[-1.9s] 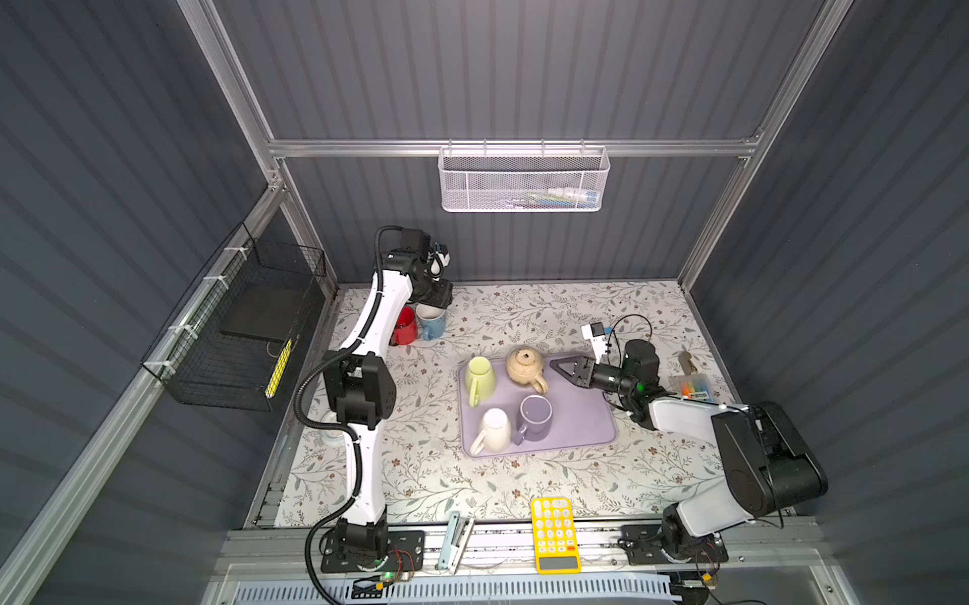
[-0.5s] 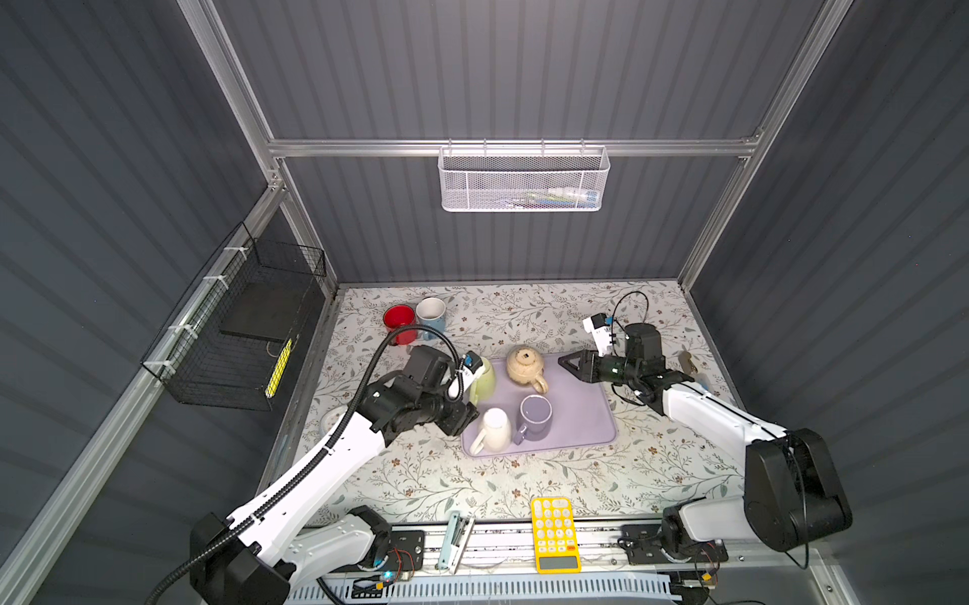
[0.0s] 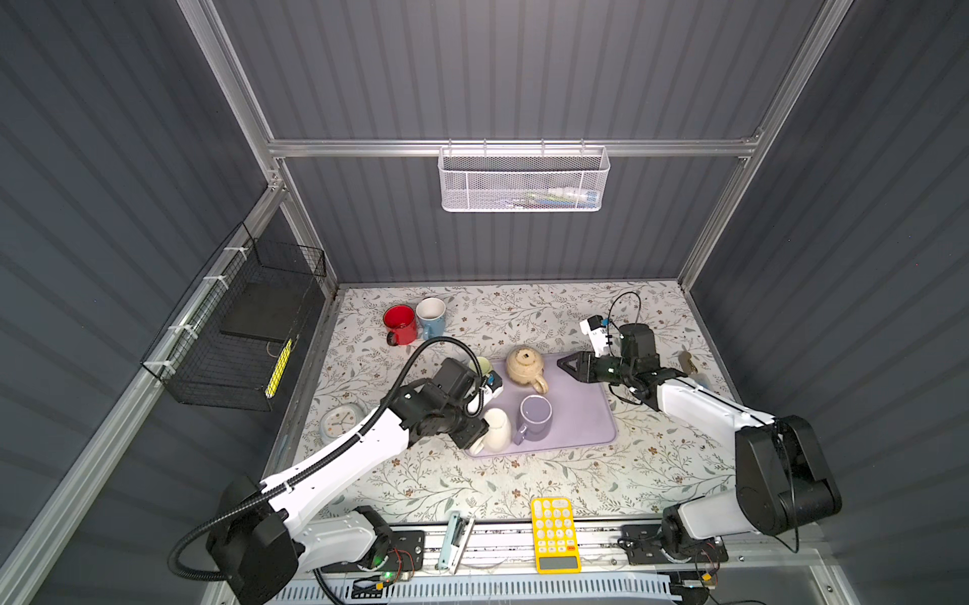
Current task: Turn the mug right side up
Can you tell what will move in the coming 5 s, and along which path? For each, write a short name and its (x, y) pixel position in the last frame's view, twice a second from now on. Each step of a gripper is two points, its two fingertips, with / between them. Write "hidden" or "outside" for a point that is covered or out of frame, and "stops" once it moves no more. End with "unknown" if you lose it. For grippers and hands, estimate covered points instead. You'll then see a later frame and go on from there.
white mug: (494, 430) (499, 429) (505, 426) (508, 425) (509, 425) (506, 423) (500, 420) (503, 416) (506, 411) (507, 382) (509, 353)
robot's left gripper: (470, 414)/(486, 432) (478, 429)/(490, 446) (490, 426)/(503, 441) (486, 436)/(499, 448) (490, 440)/(500, 447) (487, 441)/(496, 447) (485, 444)/(491, 447) (489, 440)/(494, 443) (493, 433)/(497, 435) (493, 405)/(497, 407) (500, 373)/(504, 375)

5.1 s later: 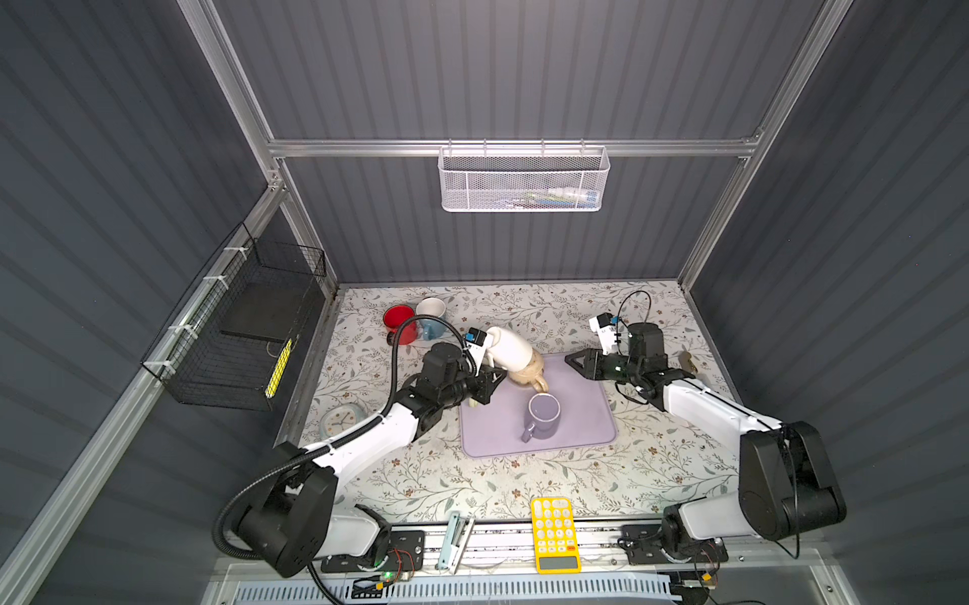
white mug: (509, 349) (520, 334) (528, 327) (532, 322) (535, 318) (541, 320) (547, 322) (550, 322) (551, 323) stops
robot's left gripper: (503, 372)/(507, 373) (520, 351)/(523, 353) (527, 349)/(529, 350) (535, 342)/(537, 343) (536, 339)/(538, 340) (543, 344)/(545, 345) (549, 344)/(551, 345) (552, 345)/(554, 346) (553, 346)/(555, 347) (549, 340)/(556, 344) (539, 337)/(548, 342)
robot's right gripper: (566, 358)/(570, 357) (569, 359)/(573, 359) (570, 361)/(573, 360) (568, 353)/(569, 351) (565, 345)/(565, 343) (560, 339)/(560, 335) (555, 336)/(555, 332) stops

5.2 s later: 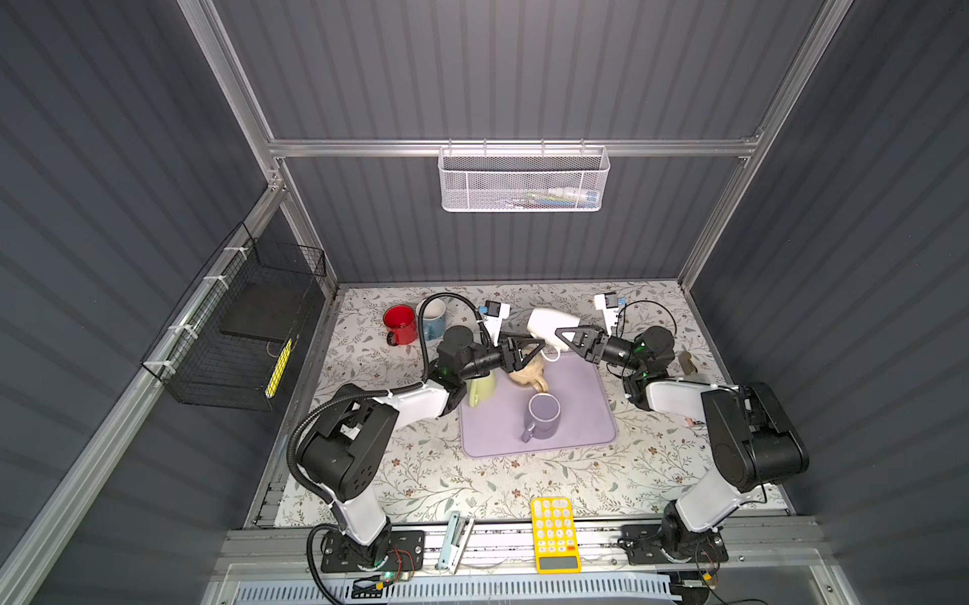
white mug: (554, 331) (556, 340) (565, 343) (579, 345) (596, 335) (609, 328) (617, 320) stops
robot's left gripper: (532, 337)/(543, 342) (516, 334)/(529, 341) (499, 337)/(516, 348) (482, 350)/(500, 363) (474, 363)/(492, 377) stops
robot's right gripper: (555, 334)/(555, 334) (558, 340)/(558, 340) (563, 343)/(564, 342) (575, 343)/(577, 342) (591, 330)/(593, 330) (605, 322)/(606, 322) (610, 312)/(611, 312) stops

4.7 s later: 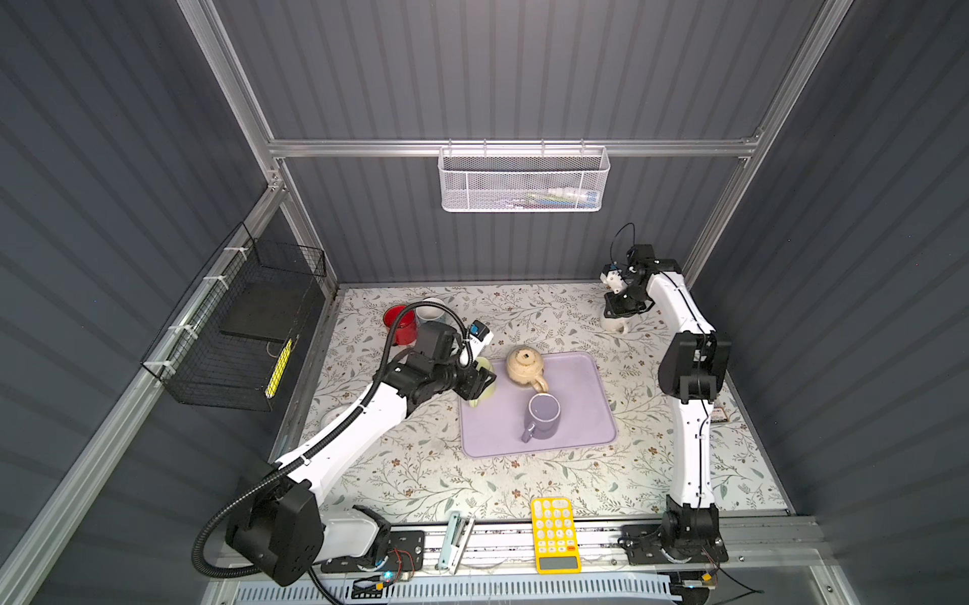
robot's left gripper: (477, 365)/(494, 378) (477, 365)/(494, 377) (478, 373)/(495, 383) (487, 378)/(505, 391) (491, 387)/(509, 400) (504, 411)/(521, 427) (520, 426)/(537, 443) (520, 431)/(537, 448) (524, 431)/(537, 443) stops
robot's right gripper: (606, 314)/(611, 313) (605, 310)/(611, 309) (600, 302)/(608, 301) (608, 289)/(618, 287) (611, 312)/(622, 310) (606, 339)/(616, 338) stops

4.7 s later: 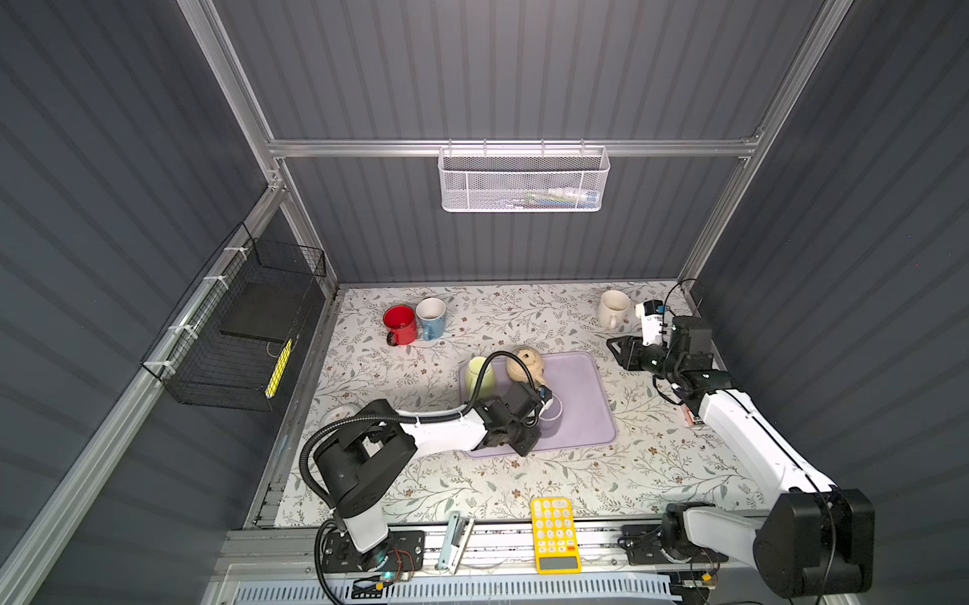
purple mug: (545, 416) (545, 416) (545, 415) (547, 414) (550, 416) (550, 416) (550, 414) (542, 399) (544, 386) (550, 368) (550, 338)
robot's left gripper: (529, 431)/(537, 439) (526, 432)/(536, 440) (527, 433)/(532, 438) (528, 434)/(533, 438) (529, 432)/(538, 439) (533, 430)/(538, 436) (533, 431)/(538, 435) (529, 417)/(533, 420) (533, 407)/(537, 409) (541, 390)/(545, 392) (545, 354)/(548, 356)

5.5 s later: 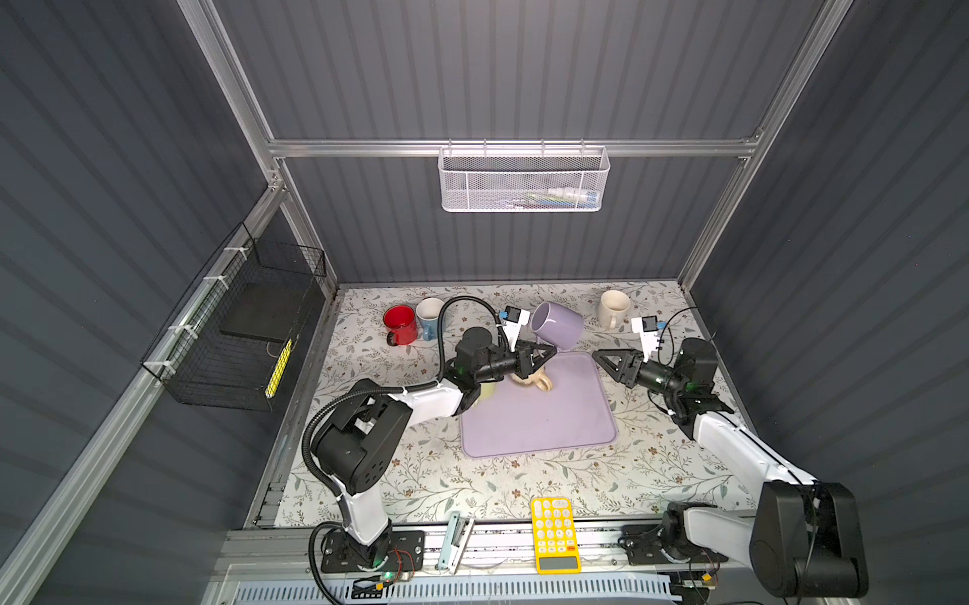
purple mug: (556, 325) (559, 324) (560, 324) (562, 327) (566, 324) (567, 326) (568, 330) (569, 335) (574, 341) (586, 350) (609, 356)
robot's left gripper: (552, 347)/(555, 349) (555, 346)/(558, 347) (556, 347)/(558, 348) (559, 351)/(562, 352) (564, 348)/(566, 349) (566, 349)/(570, 350) (562, 351)/(569, 353) (554, 348)/(565, 352) (541, 337)/(556, 345) (519, 344)/(538, 357) (498, 362)/(517, 378)
robot's right gripper: (593, 355)/(597, 353) (579, 356)/(581, 352) (572, 345)/(574, 339) (567, 343)/(569, 338) (565, 336)/(566, 333) (565, 334)/(565, 333) (563, 337)/(563, 336) (564, 339)/(564, 339) (569, 344)/(570, 344) (580, 349)/(581, 349) (599, 356)/(601, 356)

